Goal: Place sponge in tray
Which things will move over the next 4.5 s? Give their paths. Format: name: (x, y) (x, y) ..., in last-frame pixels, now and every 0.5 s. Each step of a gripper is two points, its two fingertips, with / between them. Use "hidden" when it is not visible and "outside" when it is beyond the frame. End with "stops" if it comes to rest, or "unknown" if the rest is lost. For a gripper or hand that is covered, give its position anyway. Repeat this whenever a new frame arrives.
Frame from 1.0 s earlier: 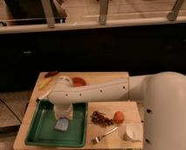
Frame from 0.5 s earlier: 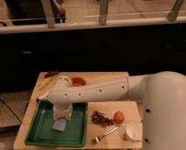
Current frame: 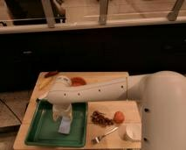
robot's right gripper: (71, 119)/(56, 120) (74, 118)/(53, 120) (74, 118)/(51, 120) stops

